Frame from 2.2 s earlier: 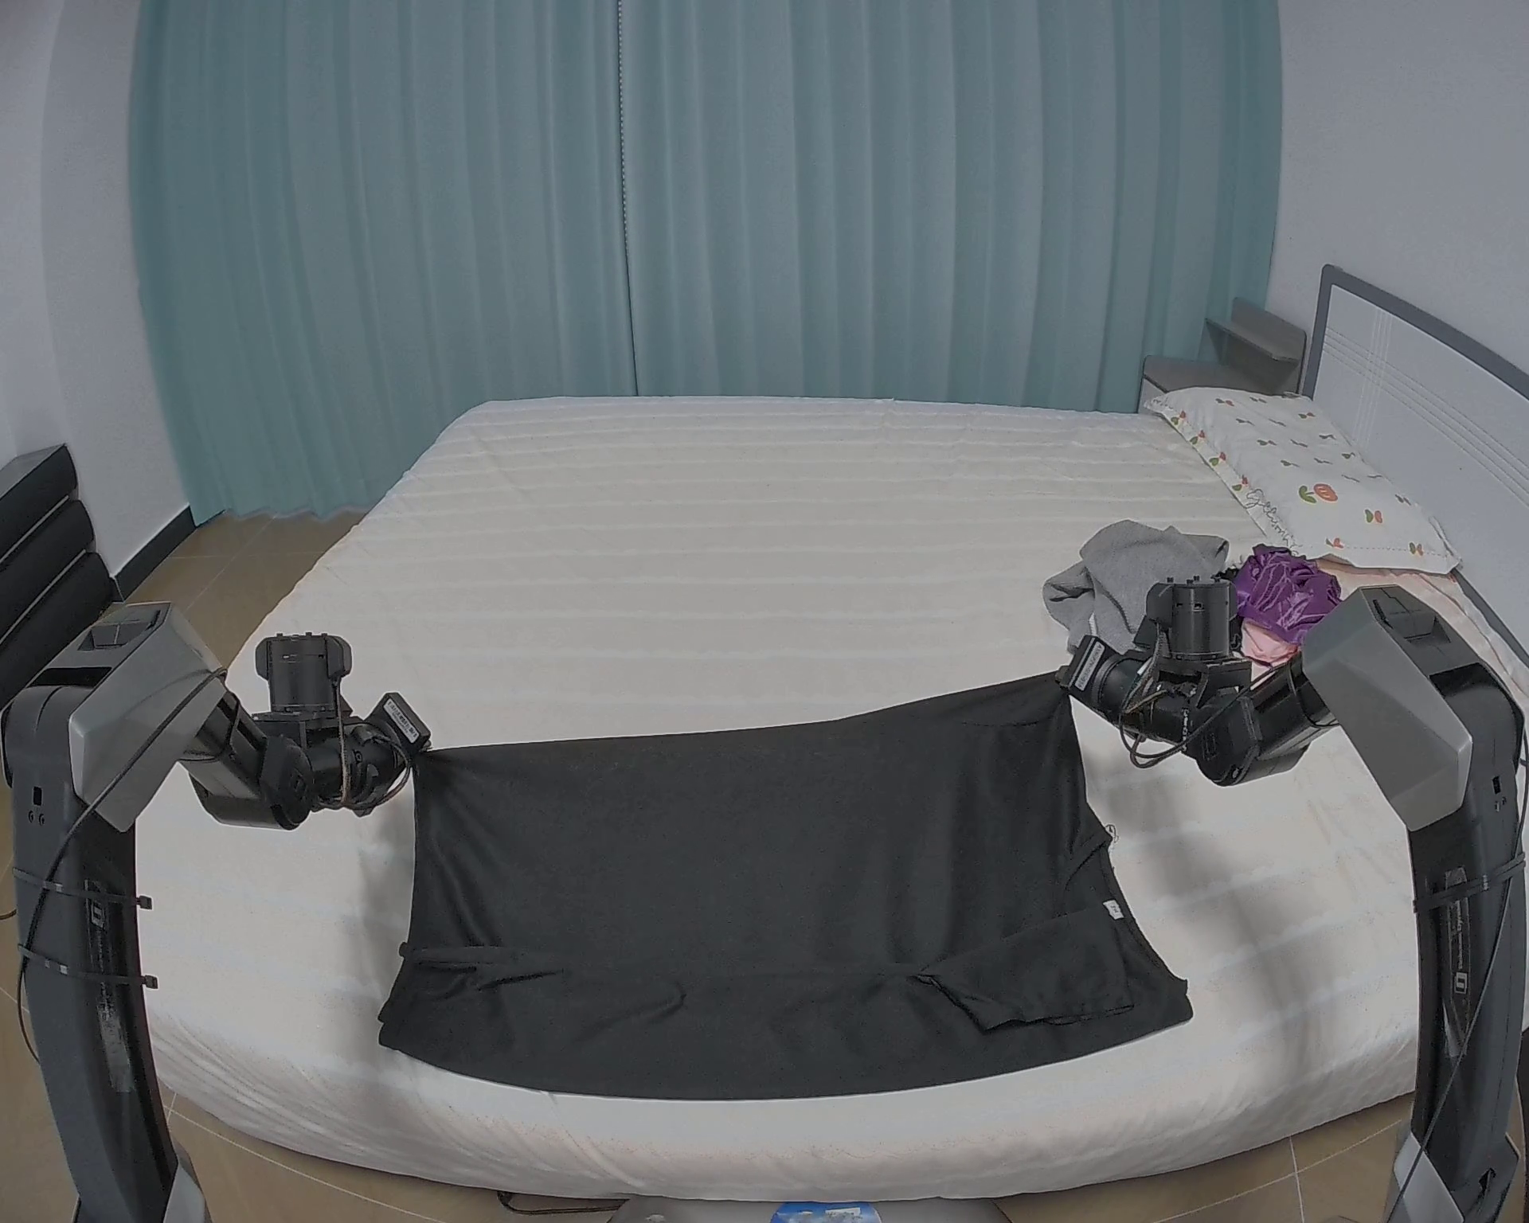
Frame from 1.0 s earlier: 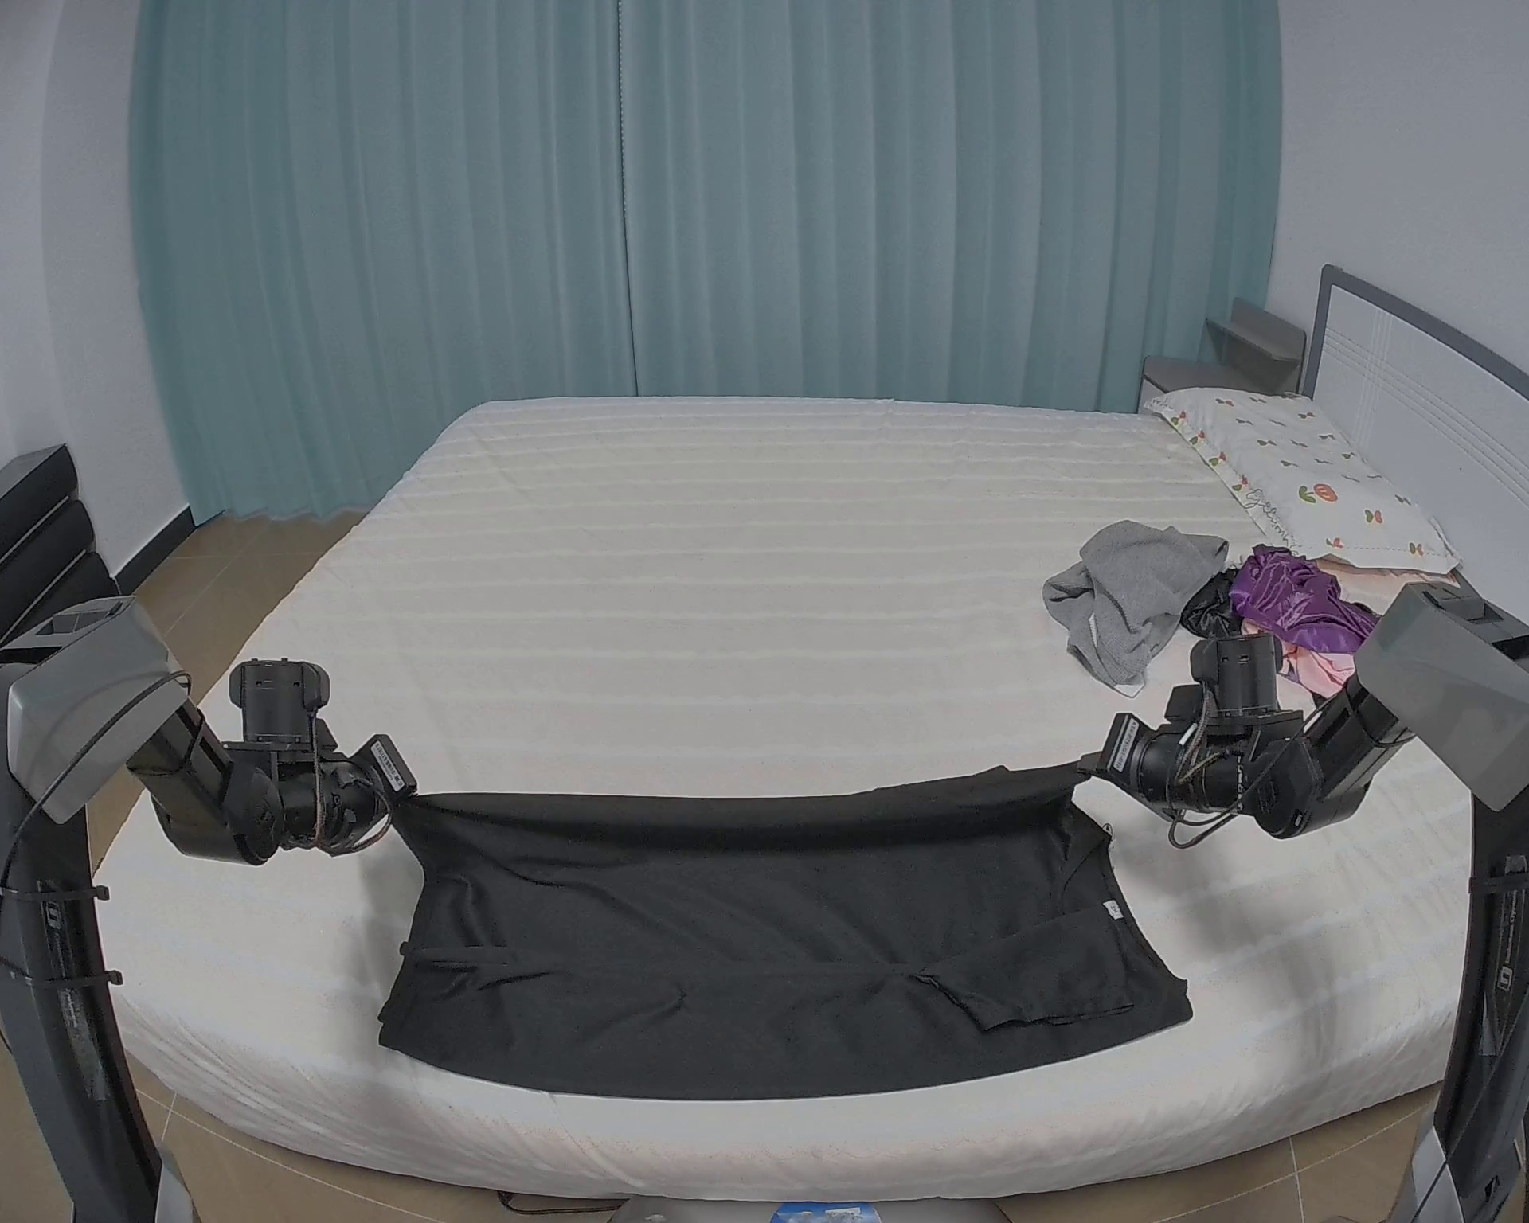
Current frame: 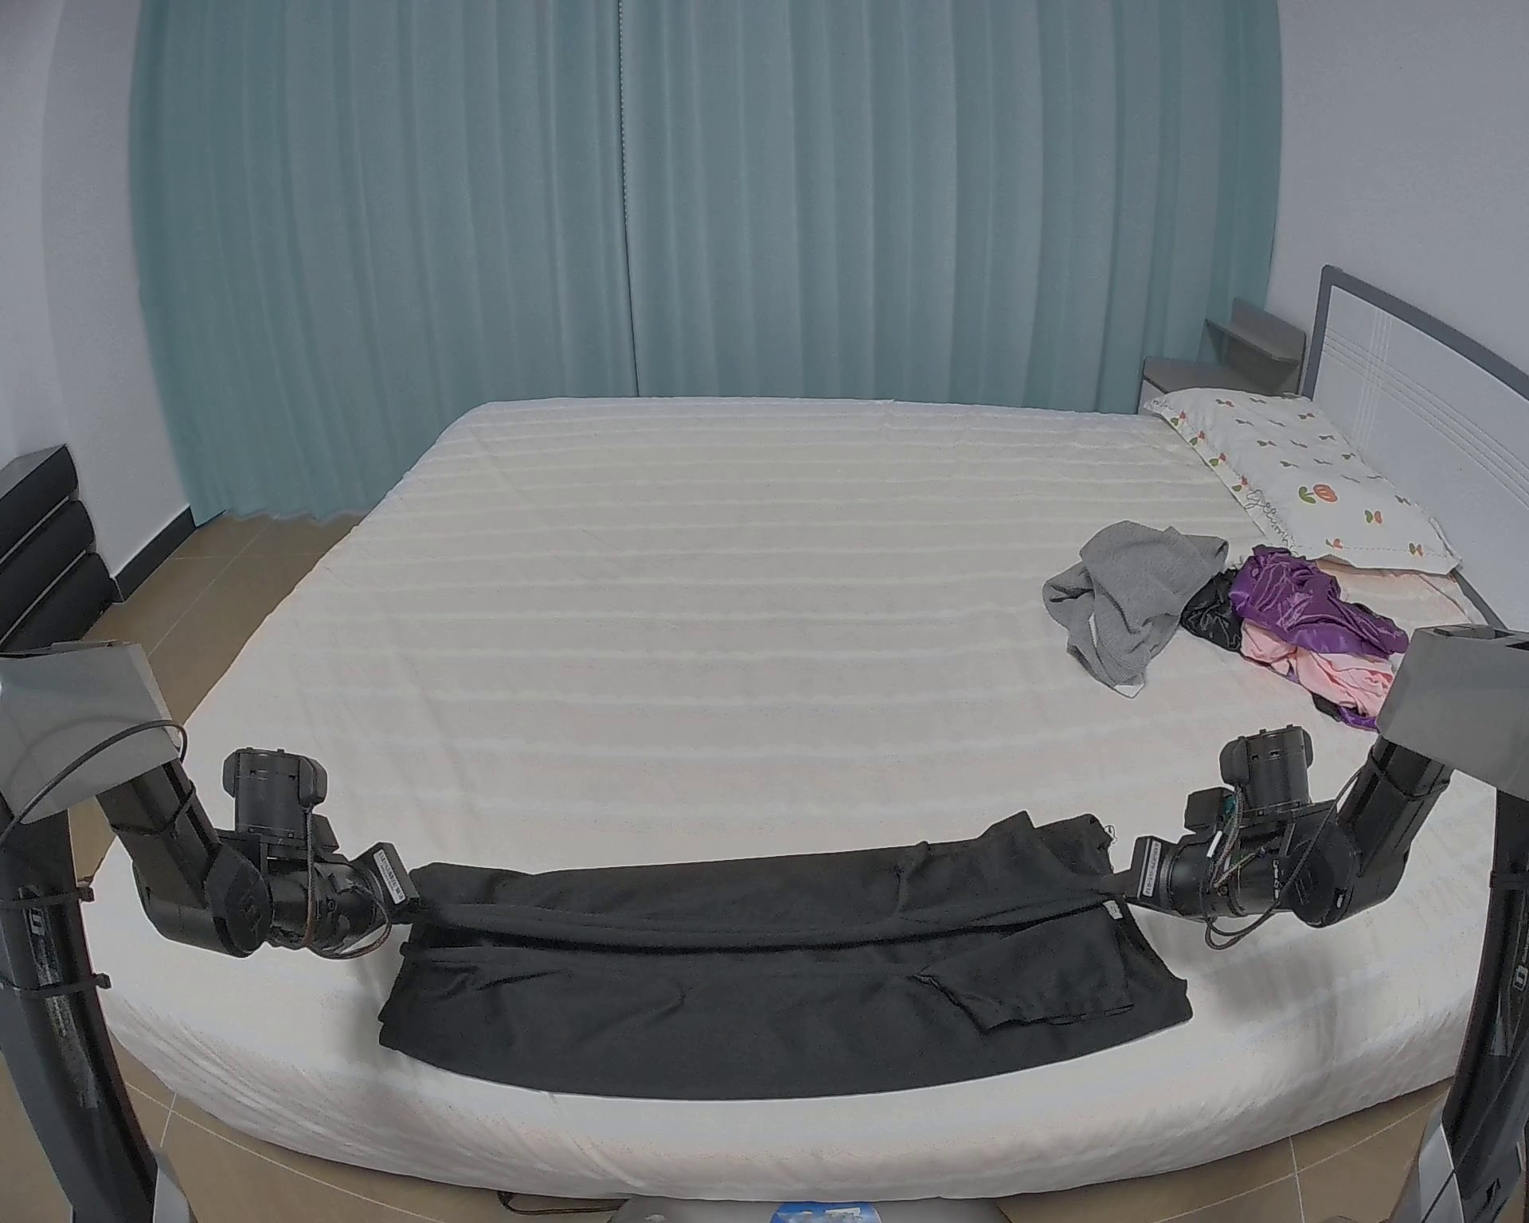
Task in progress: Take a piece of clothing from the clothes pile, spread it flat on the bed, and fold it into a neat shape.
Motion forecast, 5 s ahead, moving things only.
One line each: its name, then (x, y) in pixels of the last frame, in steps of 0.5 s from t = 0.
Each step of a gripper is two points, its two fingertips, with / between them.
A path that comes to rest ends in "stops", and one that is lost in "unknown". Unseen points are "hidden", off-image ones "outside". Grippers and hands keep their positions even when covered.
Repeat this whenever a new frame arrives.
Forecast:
robot's left gripper: (410, 902)/(415, 899) (387, 934)/(449, 897) (384, 845)/(451, 788) (408, 869)/(472, 826) (413, 859)/(417, 856) (412, 862)/(441, 838) (412, 885)/(477, 850) (421, 862)/(426, 860) stops
robot's right gripper: (1107, 887)/(1111, 888) (1073, 880)/(1137, 903) (1071, 819)/(1131, 864) (1066, 811)/(1124, 859) (1063, 807)/(1123, 854) (1061, 811)/(1121, 858) (1061, 813)/(1120, 860) (1068, 805)/(1129, 852) (1065, 800)/(1127, 845) (1055, 809)/(1108, 840) (1092, 818)/(1098, 821)

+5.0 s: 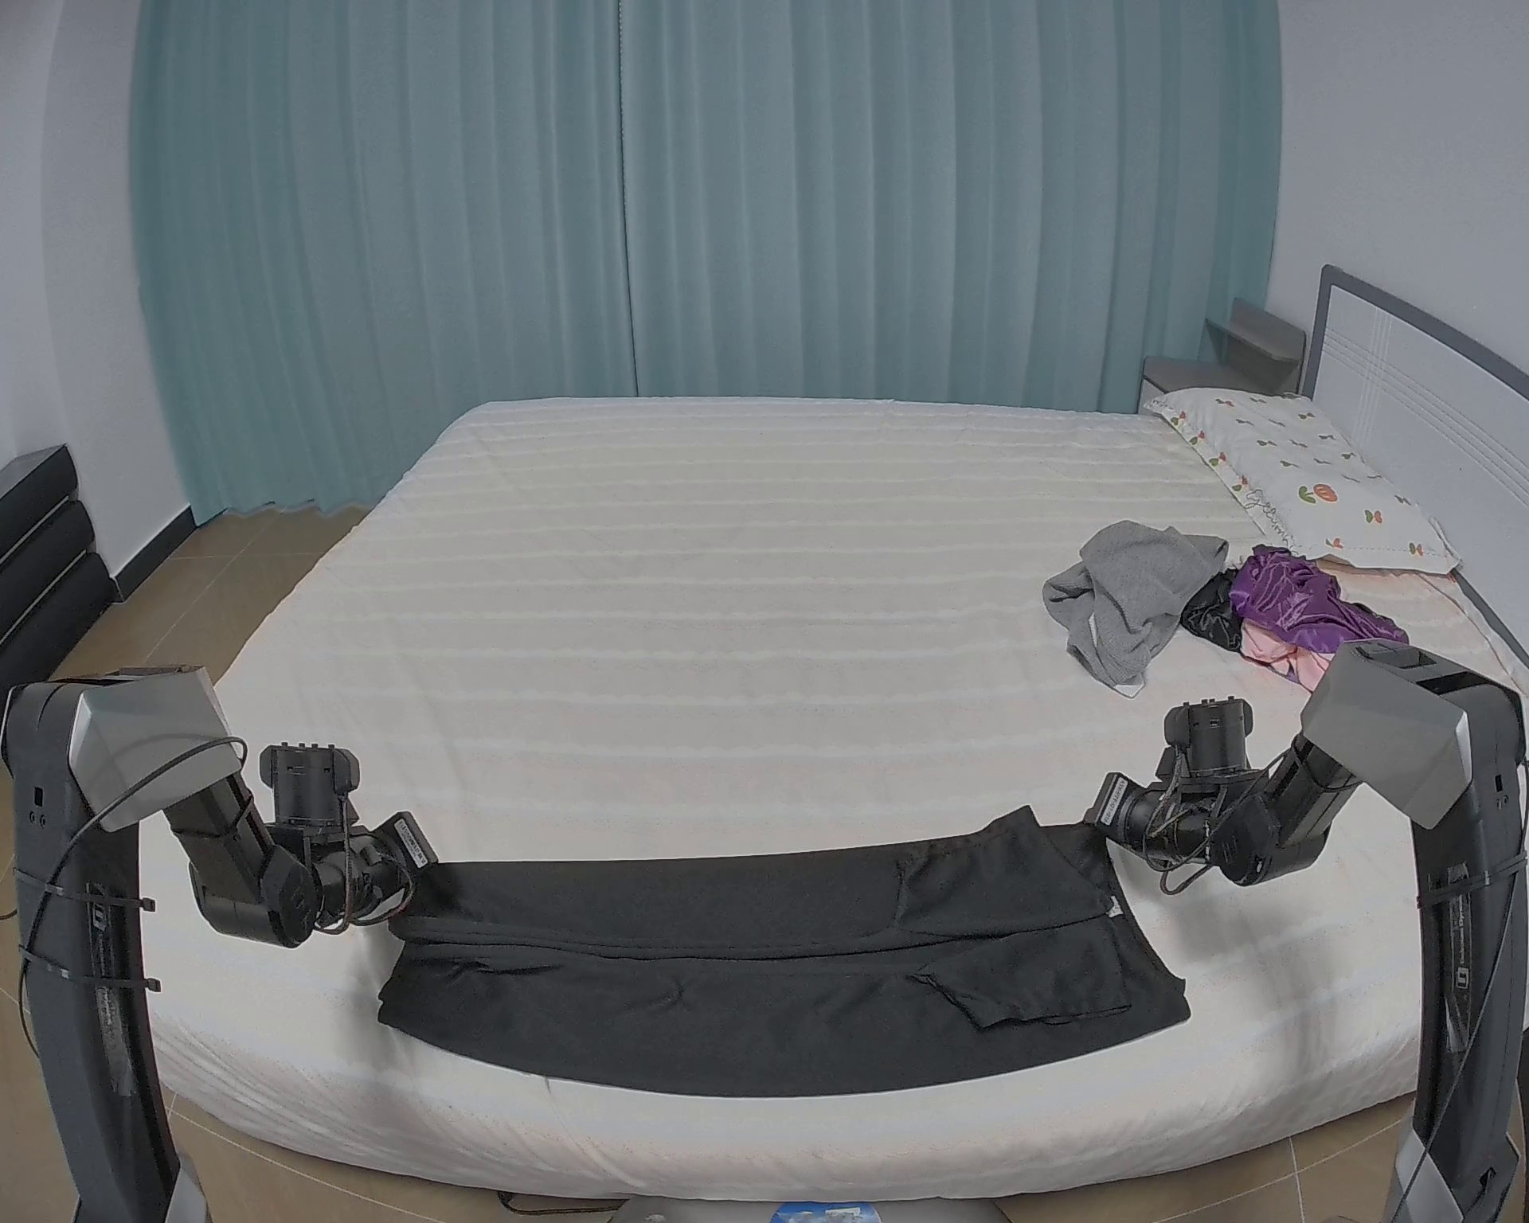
black shirt: (779, 960) (779, 960) (779, 960) (781, 932) (781, 924) (780, 926) (776, 929) (772, 932) stops
robot's left gripper: (418, 858)/(422, 856) (393, 876)/(448, 837) (368, 902)/(431, 840) (373, 968)/(432, 898) (383, 981)/(451, 920) (410, 984)/(414, 981) (382, 1018)/(386, 1016) (381, 1025)/(385, 1023) (381, 1024)/(386, 1022) (381, 1019)/(385, 1016) (372, 1013)/(377, 1011)
robot's right gripper: (1092, 818)/(1098, 821) (1066, 792)/(1127, 832) (1091, 809)/(1156, 861) (1118, 834)/(1169, 895) (1115, 856)/(1165, 918) (1114, 885)/(1171, 937) (1118, 910)/(1183, 951) (1129, 942)/(1192, 984) (1119, 956)/(1171, 987) (1152, 974)/(1157, 977) (1174, 1001)/(1178, 1003)

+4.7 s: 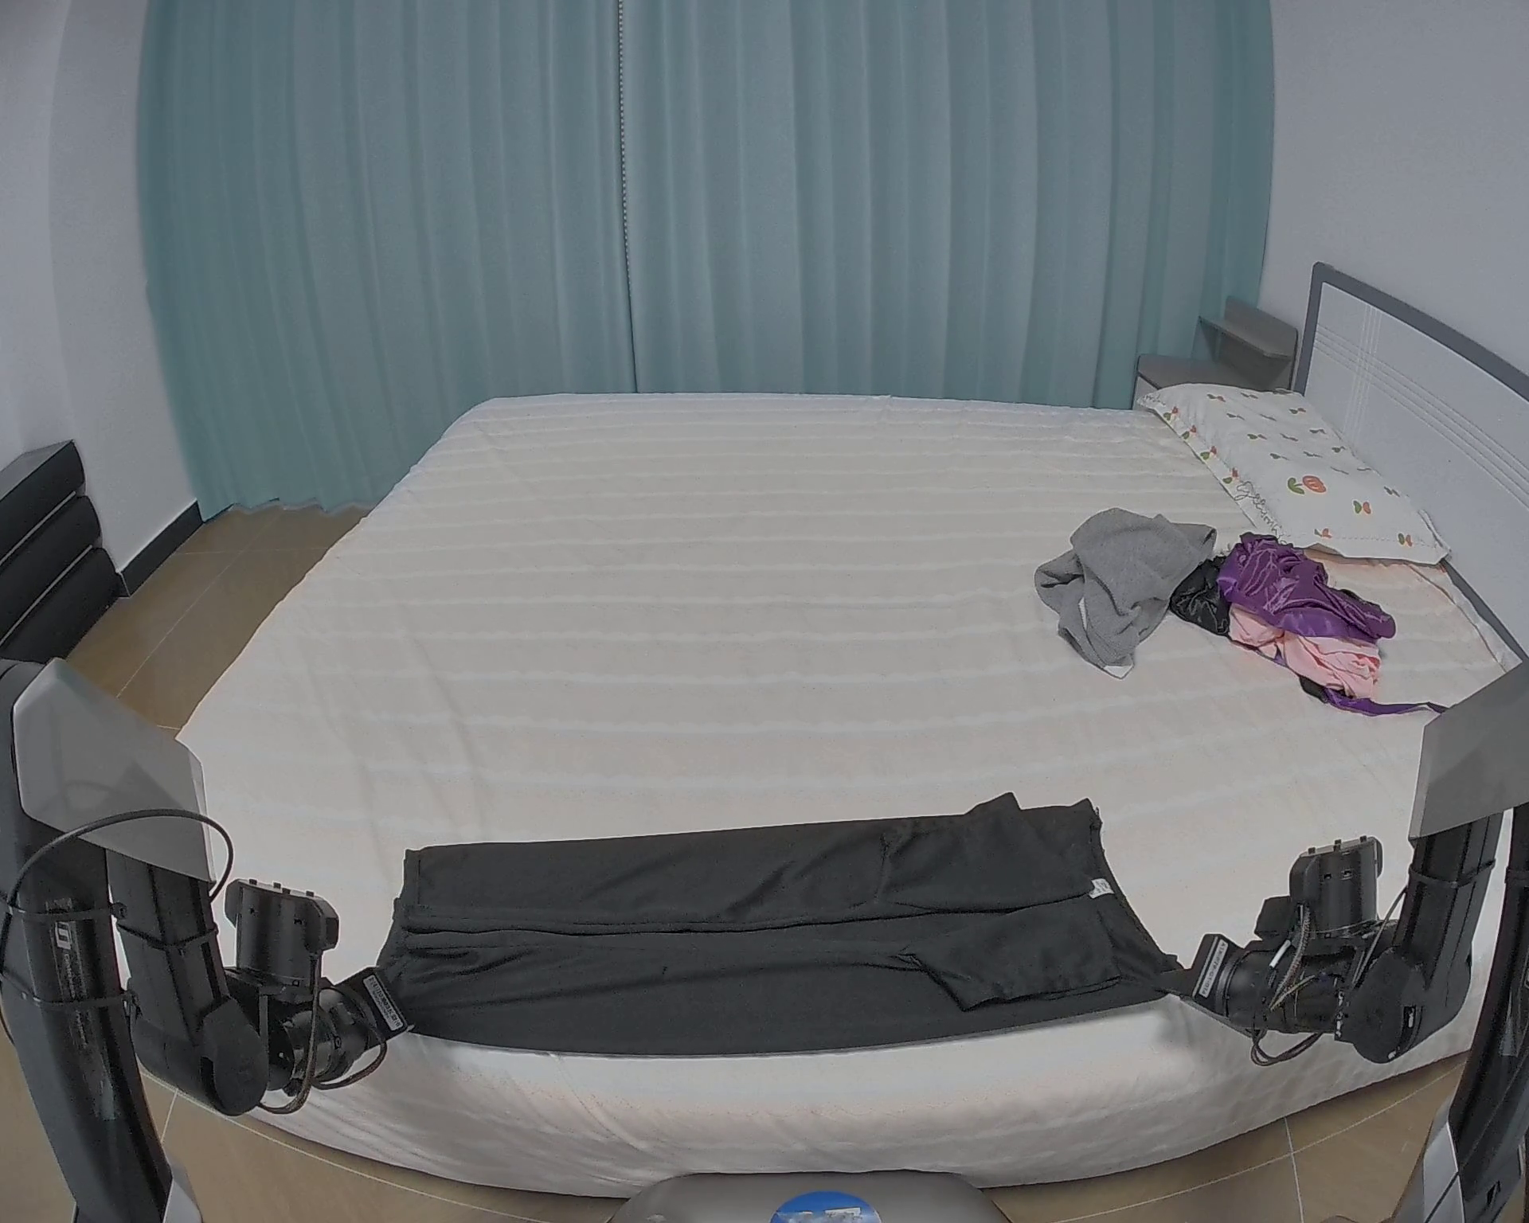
robot's left gripper: (378, 1013)/(383, 1011) (374, 1022)/(378, 1020) (330, 1013)/(411, 970) (370, 954)/(445, 905) (413, 947)/(430, 939) (396, 920)/(400, 917) (393, 923)/(403, 918) (352, 940)/(432, 901) (388, 879)/(458, 818) (436, 912)/(512, 861) (417, 920)/(493, 873)
robot's right gripper: (1163, 981)/(1168, 984) (1171, 1008)/(1177, 1011) (1158, 948)/(1222, 981) (1170, 916)/(1229, 955) (1169, 918)/(1227, 956) (1167, 922)/(1225, 961) (1164, 925)/(1222, 963) (1164, 926)/(1222, 964) (1163, 925)/(1220, 965) (1158, 929)/(1214, 969) (1154, 937)/(1211, 977)

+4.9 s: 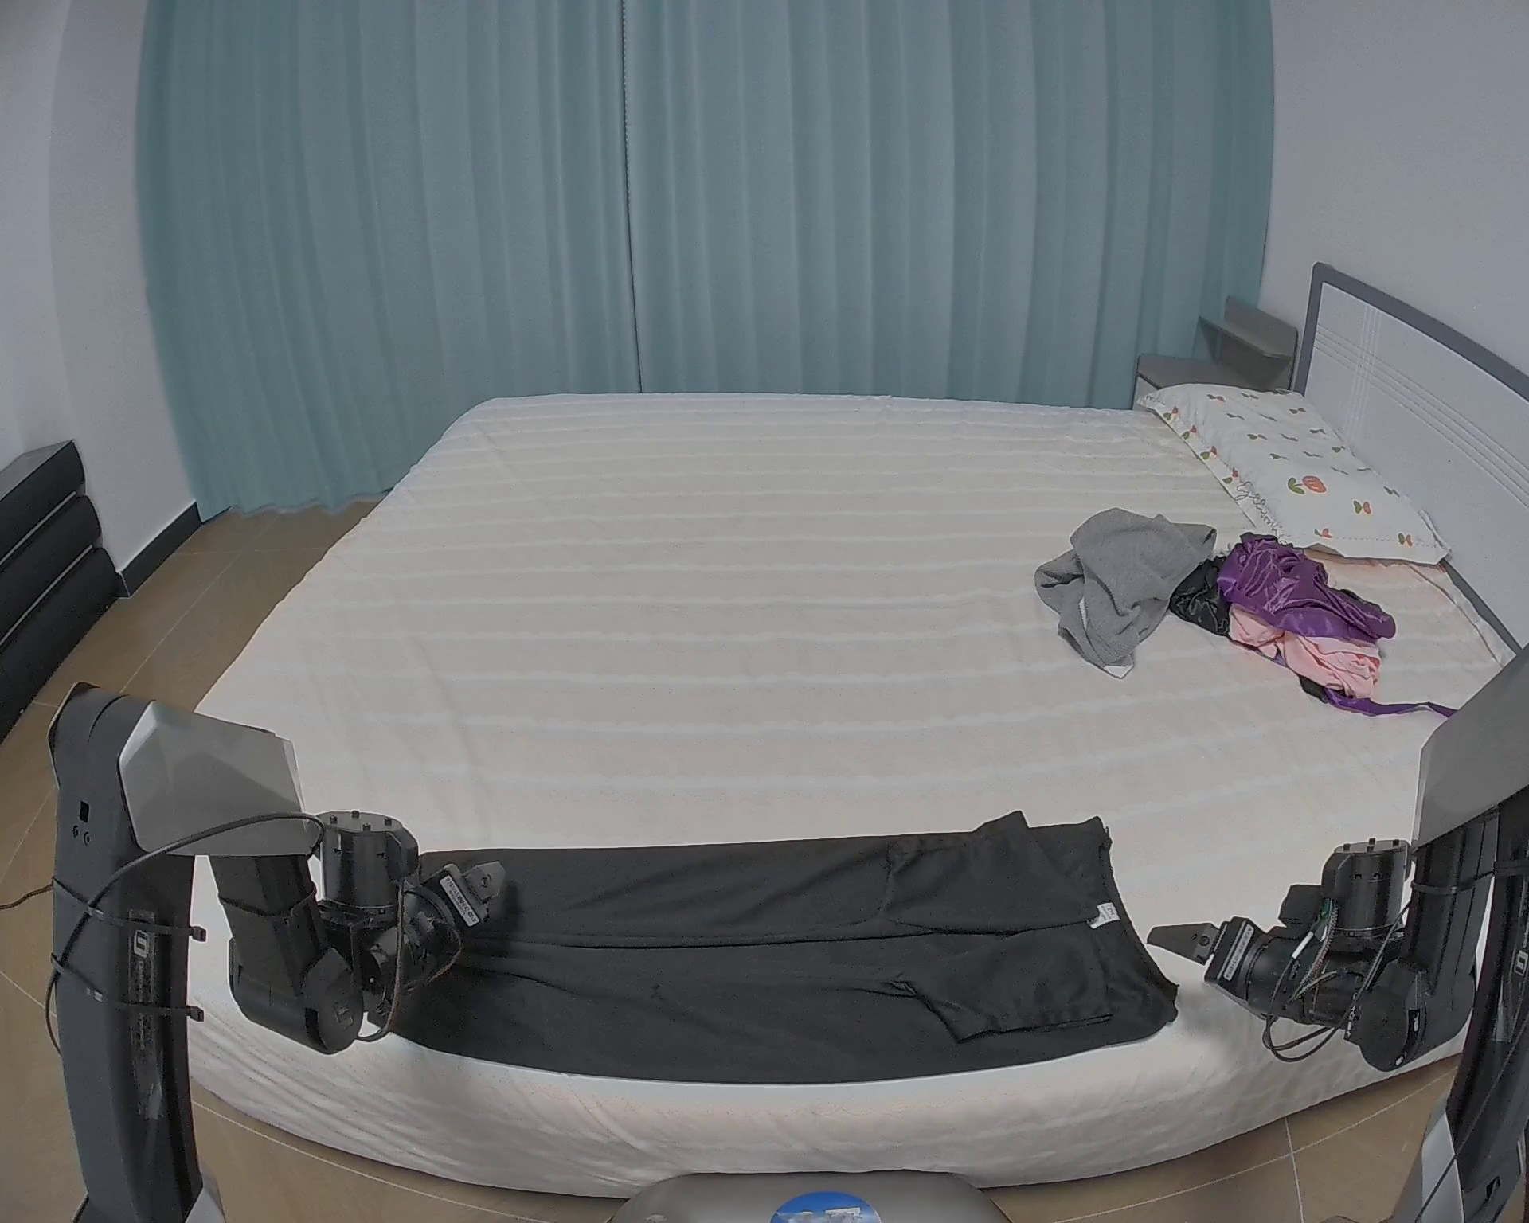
robot's left gripper: (416, 918)/(493, 871) (397, 881)/(459, 817) (392, 871)/(440, 795) (399, 893)/(446, 818) stops
robot's right gripper: (1154, 936)/(1211, 977) (1155, 908)/(1211, 948) (1062, 835)/(1126, 868) (993, 840)/(1063, 857) (1021, 873)/(1053, 877) (1067, 887)/(1070, 887) (1053, 893)/(1093, 897) (961, 799)/(1040, 816) (885, 825)/(975, 827) (919, 841)/(932, 839) (911, 828)/(917, 827)

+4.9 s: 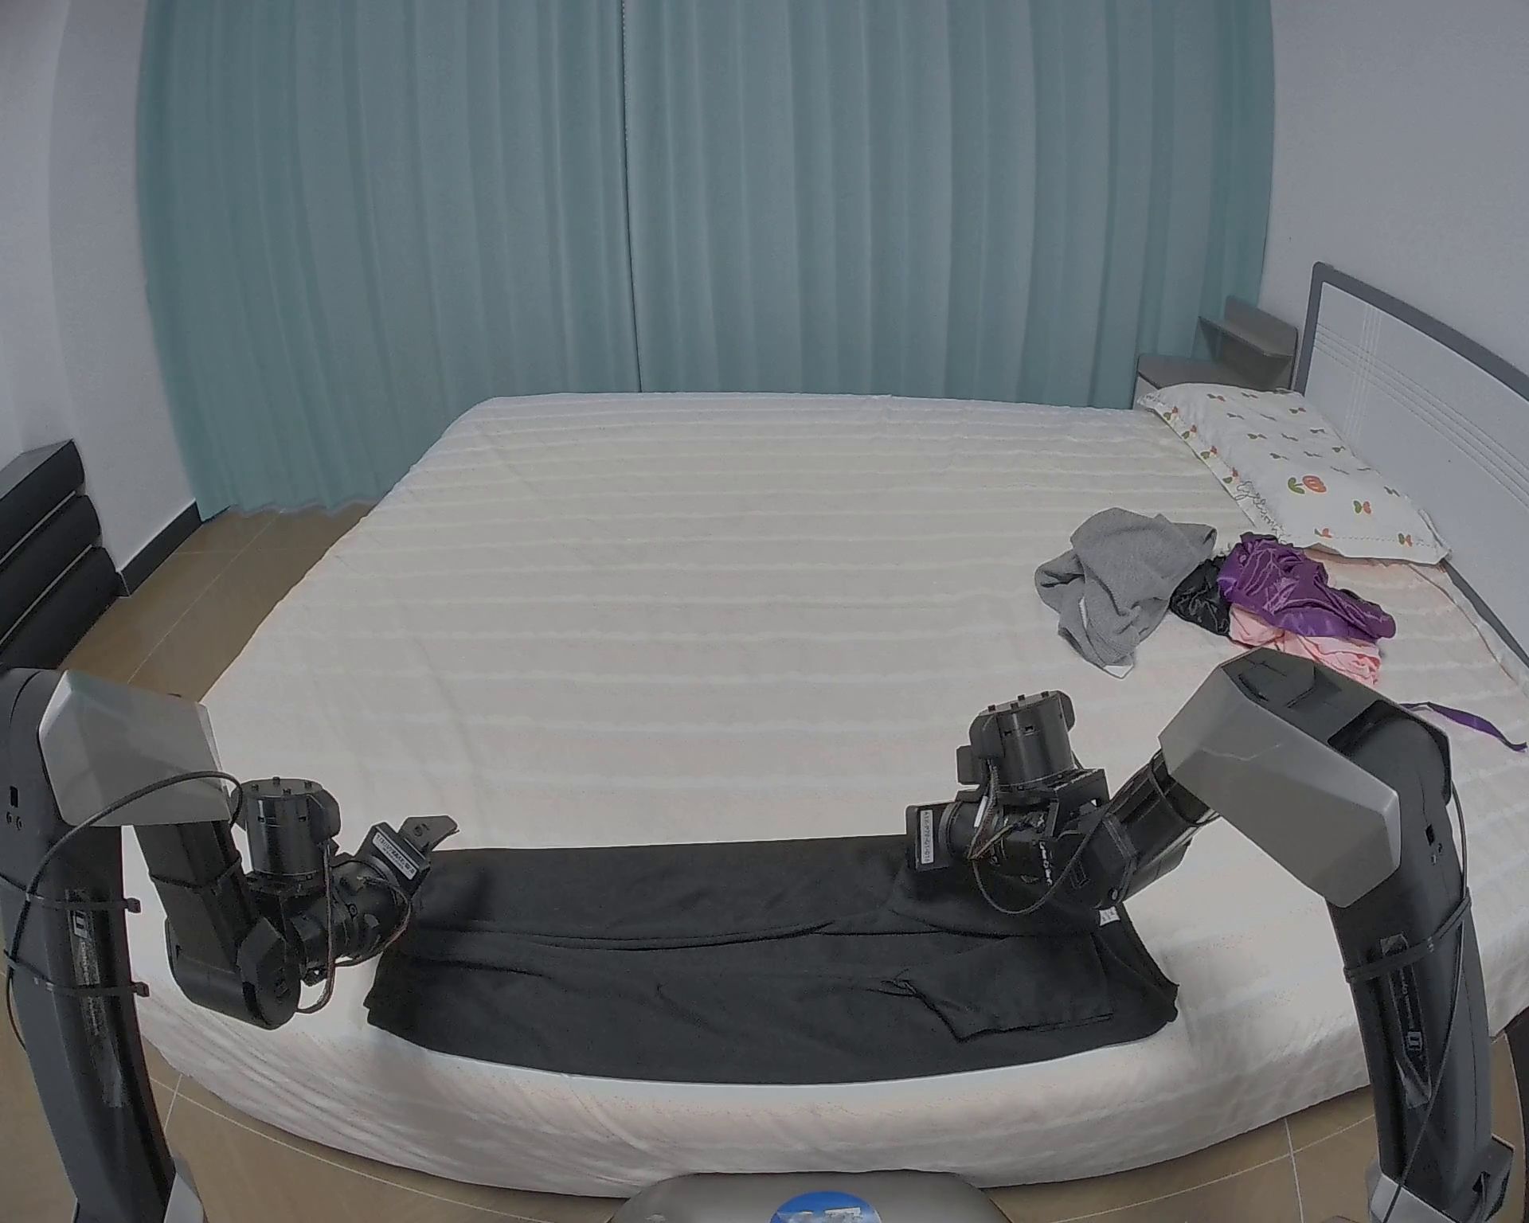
robot's left gripper: (403, 901)/(451, 827) (404, 901)/(452, 828) (404, 901)/(452, 828) (404, 900)/(452, 827) (404, 900)/(452, 827) (404, 901)/(452, 828) (404, 900)/(451, 826) (383, 893)/(429, 817) (388, 896)/(454, 839) (401, 914)/(468, 867) (398, 927)/(467, 886)
robot's right gripper: (914, 825)/(919, 824) (889, 800)/(978, 804) (993, 785)/(1066, 815) (996, 802)/(1068, 833) (1027, 833)/(1031, 834) (1044, 820)/(1048, 822) (1022, 800)/(1083, 828) (1119, 821)/(1182, 871) (1195, 808)/(1238, 876) (1175, 864)/(1218, 930) (1161, 895)/(1205, 957)

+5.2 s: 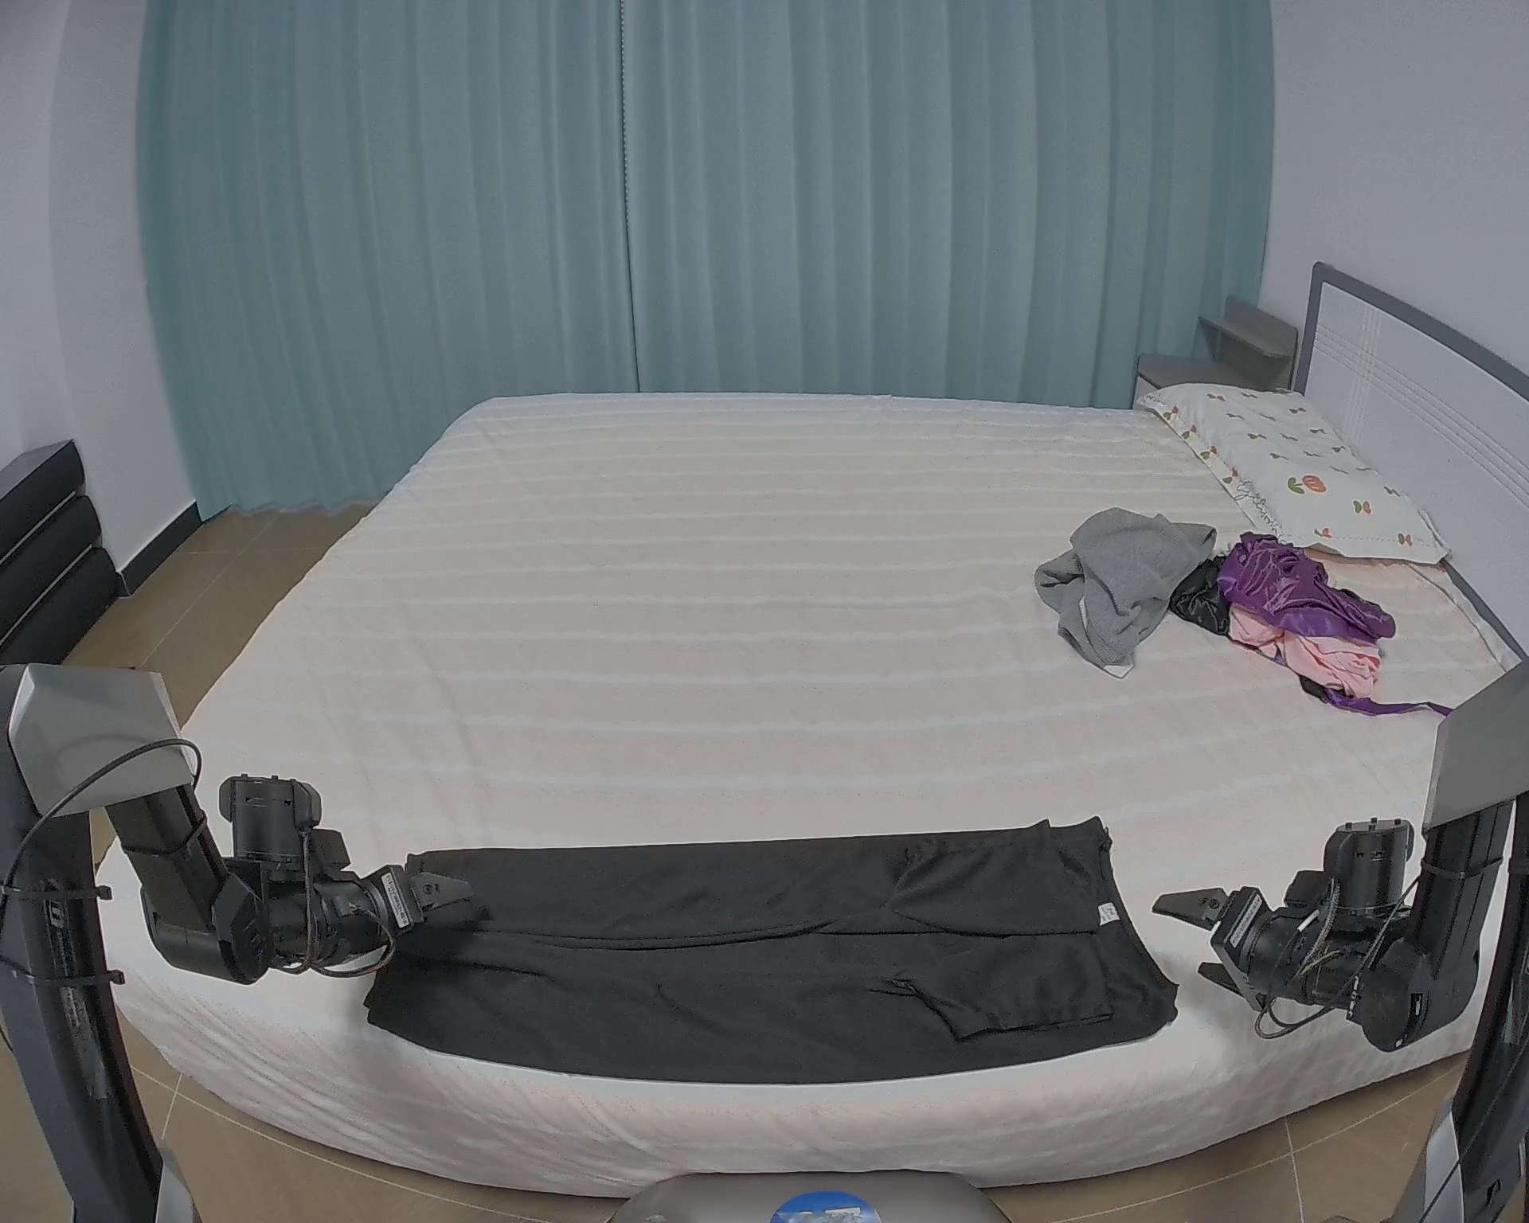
black shirt: (774, 953) (774, 953) (774, 953) (776, 942) (777, 931) (779, 920) (735, 920) (691, 920) (643, 923) (589, 931) (535, 939)
robot's left gripper: (394, 927)/(466, 892) (394, 934)/(472, 911) (434, 939)/(447, 935) (435, 935)/(441, 933) (435, 923)/(442, 920) (441, 889)/(447, 886) (458, 863)/(464, 859) (489, 845)/(495, 841) (527, 838)/(535, 834) (618, 834)/(627, 830) (592, 874)/(695, 837)

